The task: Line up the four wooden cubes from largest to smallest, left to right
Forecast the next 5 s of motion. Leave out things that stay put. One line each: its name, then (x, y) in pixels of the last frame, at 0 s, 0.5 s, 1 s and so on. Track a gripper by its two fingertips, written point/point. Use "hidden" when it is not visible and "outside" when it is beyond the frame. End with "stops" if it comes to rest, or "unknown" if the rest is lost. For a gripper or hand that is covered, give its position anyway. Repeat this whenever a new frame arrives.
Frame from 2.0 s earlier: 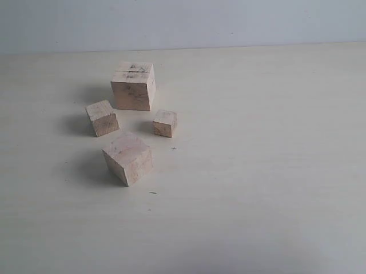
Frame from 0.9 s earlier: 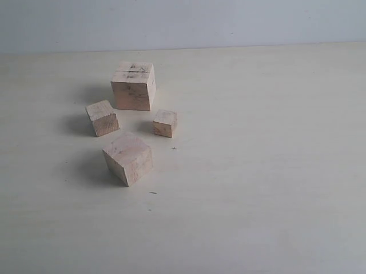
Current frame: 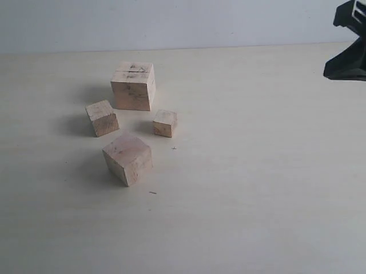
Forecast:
largest wooden cube: (133, 86) (133, 86) (133, 86) (133, 86) (133, 86) (132, 88) (129, 94) (130, 110) (123, 127) (127, 116) (131, 112)
second-largest wooden cube: (128, 159) (128, 159) (128, 159) (128, 159) (128, 159) (128, 159) (128, 159) (128, 159) (127, 171) (126, 175) (126, 175)
second-smallest wooden cube: (102, 118) (102, 118) (102, 118) (102, 118) (102, 118) (102, 118) (101, 119) (99, 120) (91, 125) stops
robot's right gripper: (327, 70)/(327, 70) (280, 47)/(285, 48) (182, 47)/(207, 23) (140, 75)/(163, 45) (138, 87)/(156, 57) (134, 95)/(152, 66) (129, 95)/(142, 71) (135, 117)/(139, 92) (123, 129)/(130, 107) (130, 119)/(139, 95) (137, 119)/(145, 94)

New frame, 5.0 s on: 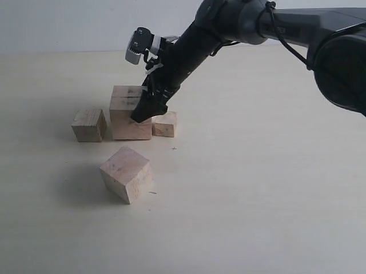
largest wooden cube: (131, 112) (134, 113) (144, 119) (139, 121) (135, 121) stops
smallest wooden cube: (165, 123) (165, 123) (177, 124) (181, 124) stops
robot's right gripper: (137, 119)/(145, 94) (139, 123)/(147, 99) (151, 123)/(156, 98) (144, 122)/(150, 98) (140, 125)/(147, 102) (140, 125)/(147, 102) (138, 127)/(147, 102) (136, 126)/(149, 102) (133, 118)/(148, 95) (128, 88)/(150, 68) (119, 61)/(137, 54)

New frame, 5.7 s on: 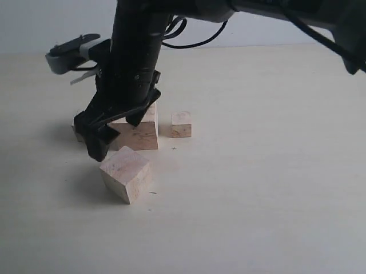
second-largest wooden cube: (126, 175) (126, 175) (126, 175) (128, 163) (154, 132) (189, 123) (188, 143) (186, 120) (179, 122) (176, 122) (174, 123)
smallest wooden cube: (181, 124) (181, 124) (181, 124) (181, 124) (181, 124) (181, 124) (181, 124) hidden (184, 103) stops
robot's right gripper: (95, 158)/(130, 126) (107, 183)/(143, 148) (109, 195)/(143, 162) (118, 191)/(144, 166) (132, 120)/(154, 92) (193, 142)/(196, 115) (192, 155)/(191, 130) (193, 128)/(193, 102) (183, 135)/(180, 110) (176, 134)/(177, 110) (175, 135)/(178, 105)

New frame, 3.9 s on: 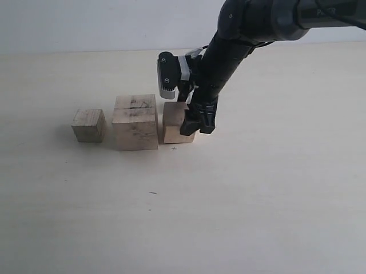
second-largest wooden cube: (179, 122) (177, 122) (175, 123) (173, 123) (173, 123) (173, 123) (172, 123) (169, 124) stops
robot's right gripper: (185, 133)/(181, 108) (176, 134)/(176, 110) (175, 136)/(178, 106) (173, 126)/(177, 95) (204, 103)/(211, 94) (204, 125)/(204, 125) (195, 117)/(195, 117) (189, 117)/(189, 117) (192, 74)/(192, 74) (102, 57)/(102, 57) (69, 76)/(71, 74)

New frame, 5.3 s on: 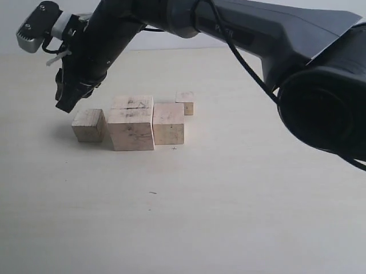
second-smallest wooden cube: (89, 126) (89, 126) (89, 126) (89, 126) (89, 126) (89, 126) (84, 118) (93, 97) (171, 76) (216, 86) (211, 121)
robot's right gripper: (60, 102)/(66, 89) (51, 118)/(66, 85) (65, 123)/(81, 93) (69, 123)/(86, 94) (70, 127)/(87, 99) (73, 133)/(89, 106) (74, 129)/(87, 109) (65, 89)/(80, 68) (165, 37)/(177, 20) (207, 87)/(215, 73) (199, 121)/(201, 103)

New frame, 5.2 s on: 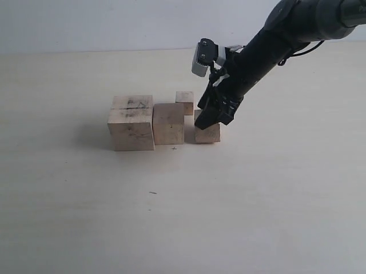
second-smallest wooden cube: (207, 126) (206, 127) (206, 127) (206, 127) (206, 127) (199, 126) (196, 125) (193, 125) stops
robot's right gripper: (198, 126)/(201, 108) (198, 126)/(200, 109) (194, 112)/(203, 92) (232, 105)/(232, 105) (225, 132)/(225, 132) (216, 136)/(216, 136) (211, 125)/(211, 125) (209, 128)/(209, 127) (210, 129)/(211, 129) (219, 98)/(219, 98) (188, 60)/(189, 60)

